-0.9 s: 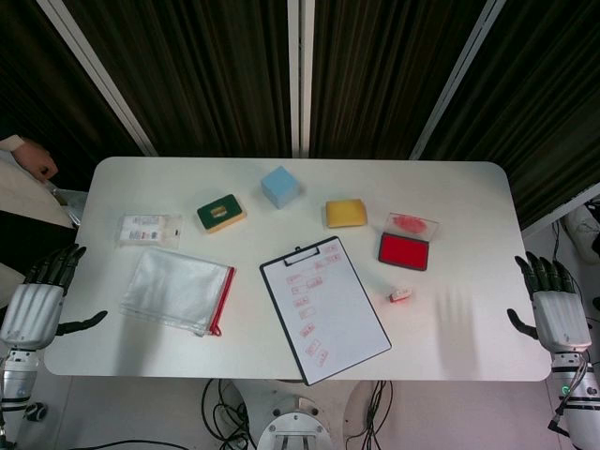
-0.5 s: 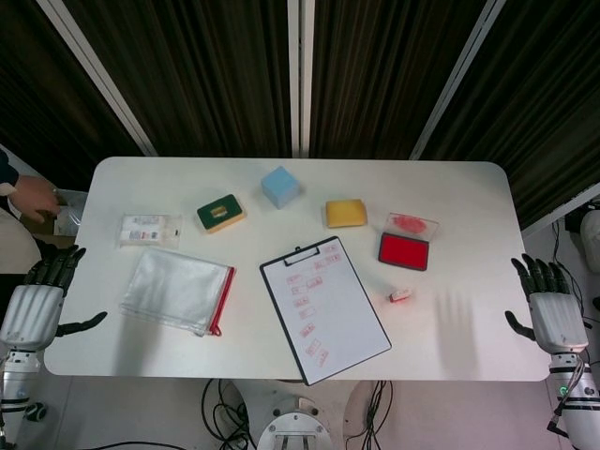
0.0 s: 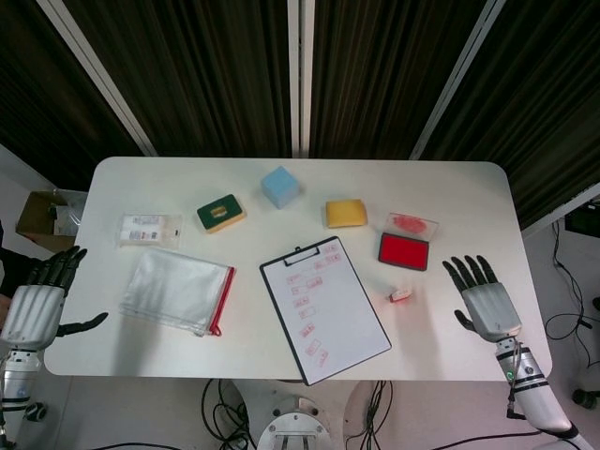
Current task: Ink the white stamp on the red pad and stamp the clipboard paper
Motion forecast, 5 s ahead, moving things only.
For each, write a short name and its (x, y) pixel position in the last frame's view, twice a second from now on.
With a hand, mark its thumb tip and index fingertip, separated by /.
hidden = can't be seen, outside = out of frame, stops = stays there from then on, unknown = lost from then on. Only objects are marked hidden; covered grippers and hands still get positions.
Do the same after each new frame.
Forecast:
small white stamp: (400, 295) (400, 295) (400, 295) (400, 295) (399, 294) (407, 276) (414, 252) (410, 249) (410, 249) (411, 249) (379, 263)
left robot hand: (108, 313)/(86, 249) (103, 314)/(81, 250) (100, 315)/(78, 251) (100, 315)/(79, 251) (99, 315)/(78, 251) (98, 315)/(77, 251) stops
right robot hand: (457, 311)/(444, 262) (409, 307)/(394, 272) (401, 300)/(394, 281) (401, 299)/(396, 283) (400, 297)/(396, 284) (409, 279)/(405, 266) (412, 257)/(411, 241) (409, 254)/(406, 239) (408, 254)/(405, 239) (409, 254)/(406, 239) (380, 267)/(375, 253)
human hand: outside (22, 274)/(41, 265) (28, 253)/(44, 248) outside (19, 262)/(34, 260) (17, 268)/(34, 264) (18, 267)/(35, 263) (21, 264)/(37, 261) (31, 261)/(47, 255) (26, 256)/(40, 252) (16, 260)/(31, 257)

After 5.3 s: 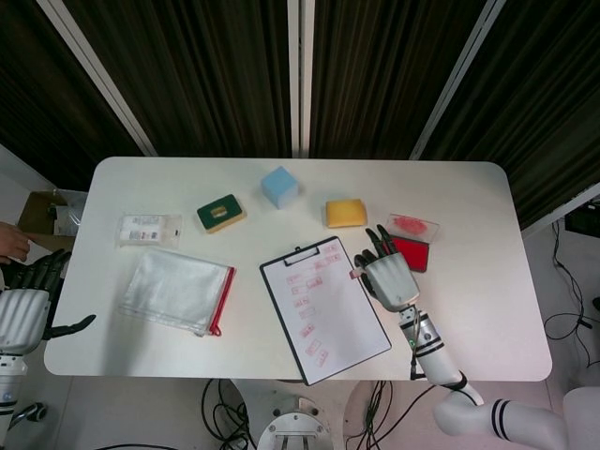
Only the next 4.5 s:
small white stamp: (360, 272) (326, 291) (322, 290) (320, 291) (320, 292) (321, 292) (321, 280) (361, 272) (399, 284) (406, 293)
left robot hand: (95, 316)/(71, 252) (88, 317)/(63, 254) (84, 317)/(59, 255) (83, 318)/(57, 255) (82, 318)/(56, 255) (82, 318)/(56, 255) (82, 317)/(56, 254) (89, 317)/(65, 254) (96, 317)/(73, 254) (96, 317)/(74, 253)
right robot hand: (363, 275)/(357, 261) (327, 294)/(318, 278) (323, 294)/(313, 277) (321, 295)/(310, 278) (321, 295)/(310, 279) (322, 295)/(311, 279) (322, 283)/(314, 269) (363, 275)/(357, 261) (402, 286)/(397, 272) (410, 295)/(403, 281)
human hand: (10, 262)/(25, 260) (6, 280)/(21, 273) (5, 278)/(22, 269) (6, 276)/(23, 267) (11, 271)/(27, 264) (14, 270)/(30, 263) (13, 269)/(30, 262) (10, 270)/(27, 266) (8, 271)/(24, 270) (6, 272)/(22, 270)

